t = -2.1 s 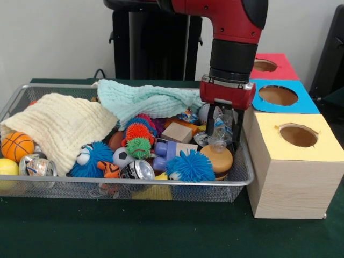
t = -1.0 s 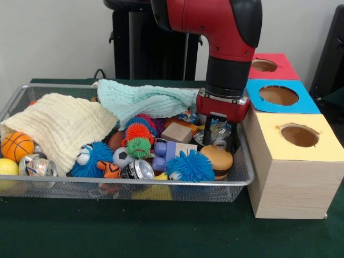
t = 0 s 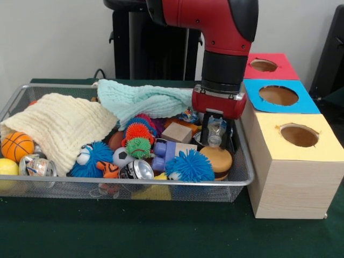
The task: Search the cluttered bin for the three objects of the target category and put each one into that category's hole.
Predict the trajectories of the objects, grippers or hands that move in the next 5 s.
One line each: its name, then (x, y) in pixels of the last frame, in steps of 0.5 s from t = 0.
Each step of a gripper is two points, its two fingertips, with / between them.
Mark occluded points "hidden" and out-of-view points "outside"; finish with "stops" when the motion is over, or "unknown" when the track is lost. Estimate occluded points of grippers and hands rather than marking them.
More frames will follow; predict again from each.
clear plastic bottle: (217, 129) (220, 122) (230, 108) (239, 89) (251, 72) (252, 69) (250, 78) (248, 87) (252, 93) (263, 90) (267, 84)
gripper: (217, 148)/(204, 145) (218, 141)/(206, 138) (228, 125)/(216, 122) (236, 100)/(224, 96) (253, 81)/(240, 77) (254, 72)/(240, 67) (247, 84)/(233, 80) (239, 95)/(225, 91) (244, 102)/(231, 98) (259, 98)/(246, 94) (264, 89)/(250, 86)

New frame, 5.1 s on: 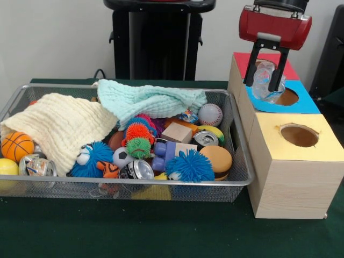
clear plastic bottle: (268, 83) (259, 83) (260, 85) (266, 86) (274, 89) hidden hidden hidden hidden hidden hidden
gripper: (263, 88)/(249, 85) (252, 89)/(238, 85) (249, 96)/(236, 93) (257, 103)/(245, 101) (268, 107)/(256, 104) (274, 107)/(254, 103) (276, 104)/(256, 101) (278, 103)/(257, 99) (288, 97)/(267, 93) (291, 91)/(270, 88) (280, 84)/(259, 80)

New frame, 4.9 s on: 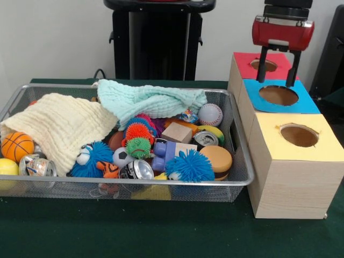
multicolored dotted cloth: hidden hidden hidden hidden hidden hidden hidden hidden (179, 110) (172, 106) (168, 104)
gripper: (282, 86)/(261, 82) (255, 71)/(233, 67) (208, 66)/(189, 61) (190, 68)/(172, 63) (185, 71)/(167, 67) (185, 73)/(167, 70) (186, 85)/(168, 81) (186, 98)/(168, 95) (170, 106)/(153, 103) (158, 106)/(141, 104) (154, 108)/(139, 106)

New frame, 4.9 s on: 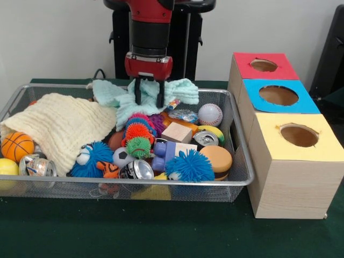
mint green cloth: (144, 98) (143, 98) (140, 97) (131, 95) (117, 89) (100, 84) (94, 91) (93, 101) (88, 137) (85, 161) (85, 162)
multicolored dotted cloth: (169, 104) (166, 104) (163, 102) (154, 94) (132, 88) (113, 84) (112, 84) (113, 91) (113, 134) (113, 162) (113, 162)
gripper: (154, 107)/(138, 105) (146, 108)/(146, 108) (144, 106)/(144, 106) (133, 95)/(133, 95) (109, 84)/(109, 84) (86, 71)/(86, 71) (84, 65)/(84, 65) (85, 68)/(85, 68) (85, 85)/(70, 83) (90, 96)/(64, 93) (111, 98)/(85, 95)

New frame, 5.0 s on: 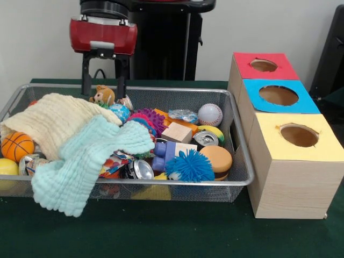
gripper: (111, 98)/(85, 95) (147, 99)/(123, 97) (160, 104)/(139, 103) (155, 107)/(136, 105) (159, 107)/(141, 106) (172, 109)/(154, 107) (181, 111)/(164, 110) (190, 120)/(173, 120) stops

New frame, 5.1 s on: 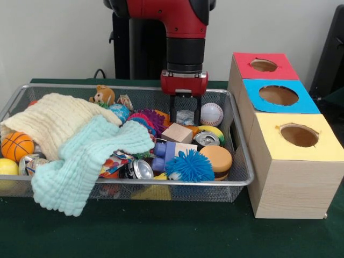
clear plastic bottle: (184, 118) (186, 118) (186, 118) (187, 117) (189, 114) (187, 107) (183, 103) (183, 102) (179, 101) stops
gripper: (191, 123)/(174, 122) (193, 125)/(176, 124) (192, 126)/(175, 124) (194, 126)/(177, 123) (201, 126)/(184, 123) (204, 128)/(187, 124) (207, 127)/(191, 124) (204, 125)/(188, 121) (198, 114)/(182, 110) (183, 97)/(167, 92) (172, 90)/(156, 85)

